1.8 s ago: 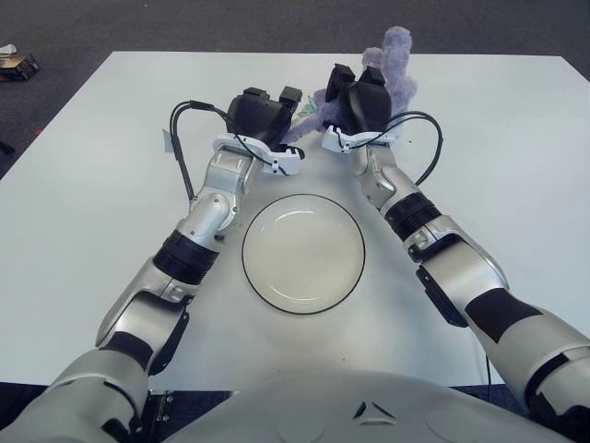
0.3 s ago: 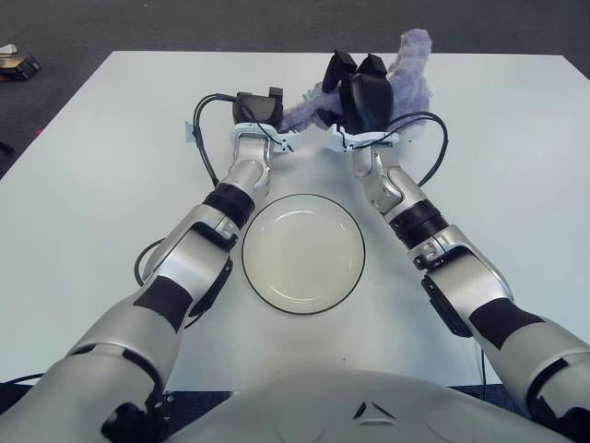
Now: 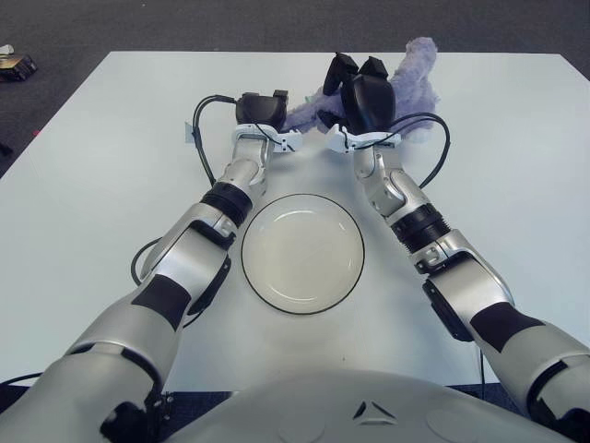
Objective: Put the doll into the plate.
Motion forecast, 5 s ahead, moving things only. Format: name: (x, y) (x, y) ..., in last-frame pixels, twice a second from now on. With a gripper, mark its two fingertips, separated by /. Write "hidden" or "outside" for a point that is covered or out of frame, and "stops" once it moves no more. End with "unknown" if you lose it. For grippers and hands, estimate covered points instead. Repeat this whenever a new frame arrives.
purple plush rabbit doll: (368, 103) (364, 113) (360, 131) (354, 137) stops
left gripper: (281, 135)/(281, 108) (279, 129)/(278, 103) (278, 130)/(281, 102) (277, 138)/(275, 103) (265, 138)/(264, 104) (263, 135)/(264, 101) (266, 134)/(268, 100) (275, 132)/(277, 97) (280, 131)/(283, 95) (284, 130)/(287, 95) (291, 132)/(293, 96)
right gripper: (318, 113)/(326, 93) (316, 114)/(326, 97) (314, 107)/(327, 99) (334, 95)/(343, 89) (353, 92)/(363, 77) (362, 115)/(364, 66) (375, 130)/(366, 73) (380, 139)/(369, 84) (381, 141)/(374, 91) (382, 142)/(379, 97) (380, 142)/(380, 103)

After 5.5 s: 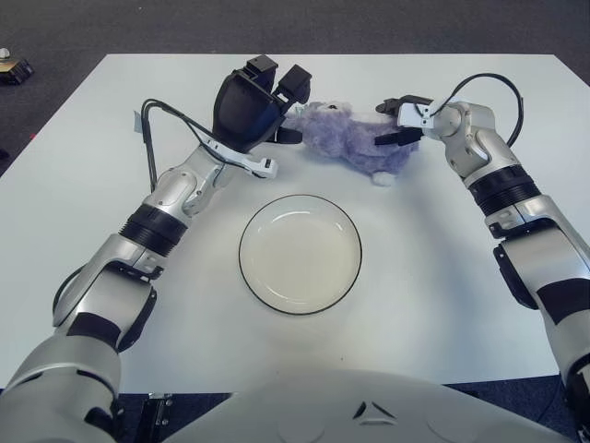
purple plush rabbit doll: (351, 135) (349, 133) (348, 133) (349, 133) (353, 132) (357, 132) (358, 131) (358, 130) (357, 130) (363, 134) (369, 138)
left gripper: (302, 137)/(303, 100) (302, 138)/(304, 100) (305, 140)/(306, 102) (305, 140)/(306, 102) (302, 138)/(301, 101) (299, 135)/(297, 100) (294, 131)/(291, 96) (286, 124)/(280, 91) (274, 115)/(266, 84) (252, 108)/(238, 83) (239, 111)/(222, 89)
right gripper: (374, 141)/(376, 109) (372, 141)/(374, 110) (370, 142)/(372, 112) (371, 142)/(376, 113) (377, 138)/(382, 113) (384, 136)/(387, 113) (389, 136)/(390, 114) (391, 136)/(394, 114) (395, 139)/(395, 116) (401, 136)/(404, 115) (403, 133)/(408, 113)

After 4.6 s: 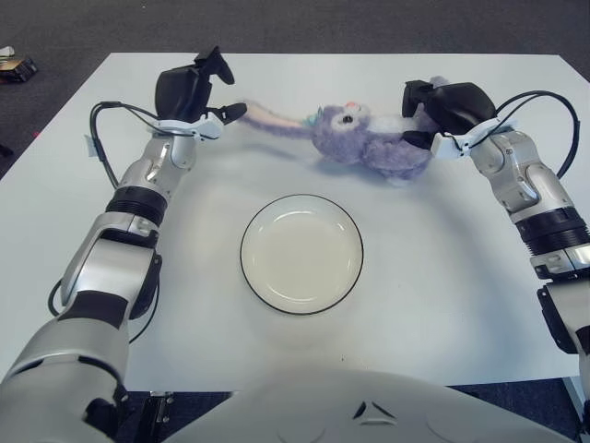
purple plush rabbit doll: (365, 135) (370, 139) (377, 138) (380, 138) (383, 138) (386, 140) (389, 146) (395, 138) stops
left gripper: (247, 107)/(231, 83) (237, 112)/(219, 91) (236, 115)/(218, 95) (250, 114)/(236, 93) (260, 114)/(248, 90) (264, 116)/(252, 92) (268, 121)/(256, 97) (270, 123)/(258, 100) (271, 123)/(259, 100) (274, 124)/(263, 100) (277, 124)/(265, 99)
right gripper: (403, 136)/(407, 114) (403, 133)/(409, 112) (406, 129)/(414, 108) (407, 130)/(417, 108) (407, 127)/(419, 103) (402, 123)/(415, 92) (392, 120)/(402, 77) (386, 117)/(390, 62) (381, 120)/(383, 62) (371, 131)/(364, 77) (366, 138)/(358, 86)

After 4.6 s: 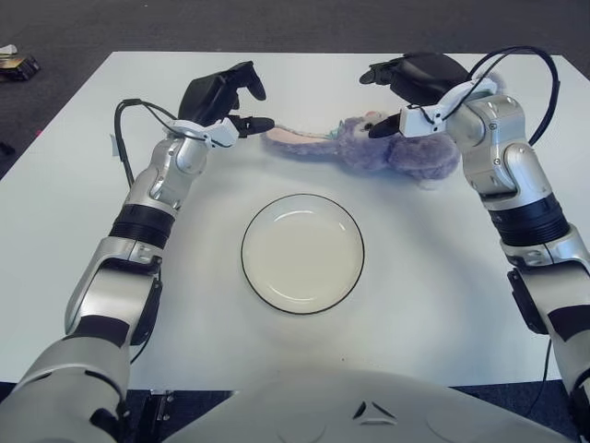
purple plush rabbit doll: (395, 138) (395, 138) (395, 138) (395, 139) (395, 140) (396, 142) (404, 146) (414, 150) (422, 149) (427, 147) (429, 145)
right gripper: (369, 134)/(360, 80) (365, 139)/(357, 87) (362, 144)/(355, 94) (359, 149)/(352, 101) (358, 152)/(353, 105) (359, 155)/(354, 110) (370, 163)/(362, 120) (381, 171)/(372, 129) (384, 169)/(378, 126) (383, 167)/(381, 124) (383, 165)/(383, 120)

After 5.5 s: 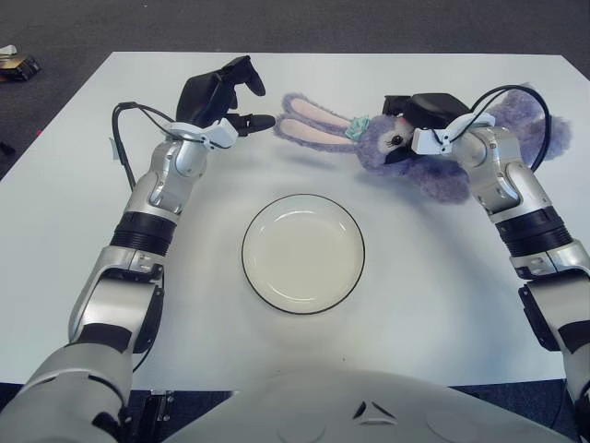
purple plush rabbit doll: (431, 143) (431, 138) (423, 129) (410, 123) (389, 121) (366, 125) (343, 129) (325, 138) (306, 148) (289, 160) (277, 177)
left gripper: (275, 121)/(263, 95) (270, 118)/(256, 96) (260, 121)/(247, 100) (255, 119)/(239, 100) (243, 125)/(222, 100) (215, 122)/(195, 99) (187, 120)/(169, 98) (183, 120)/(162, 100) (179, 119)/(156, 102) (172, 120)/(148, 104) (163, 121)/(139, 106)
right gripper: (384, 162)/(385, 114) (387, 157)/(387, 108) (384, 151)/(385, 100) (374, 147)/(376, 92) (358, 145)/(356, 89) (344, 151)/(337, 94) (330, 157)/(319, 100) (323, 166)/(304, 110) (317, 175)/(288, 121) (313, 185)/(276, 133) (316, 195)/(269, 146)

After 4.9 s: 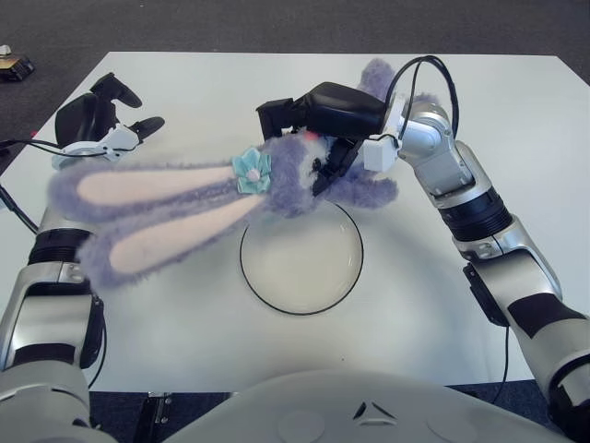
purple plush rabbit doll: (278, 173) (269, 194) (264, 213) (268, 218) (271, 221) (274, 234) (278, 246) (275, 243) (273, 240) (268, 243) (267, 245)
left gripper: (164, 121)/(140, 106) (161, 122)/(136, 108) (158, 121)/(133, 106) (158, 122)/(133, 107) (162, 124)/(136, 109) (164, 124)/(138, 109) (167, 124)/(141, 109) (170, 125)/(145, 110) (174, 125)/(149, 111) (179, 124)/(154, 109) (183, 123)/(159, 109)
right gripper: (313, 194)/(269, 143) (326, 200)/(270, 155) (334, 205)/(272, 164) (339, 209)/(274, 168) (346, 211)/(277, 171) (351, 215)/(278, 177) (362, 223)/(284, 186) (357, 225)/(267, 183) (351, 228)/(250, 180) (349, 224)/(237, 165) (348, 222)/(231, 158)

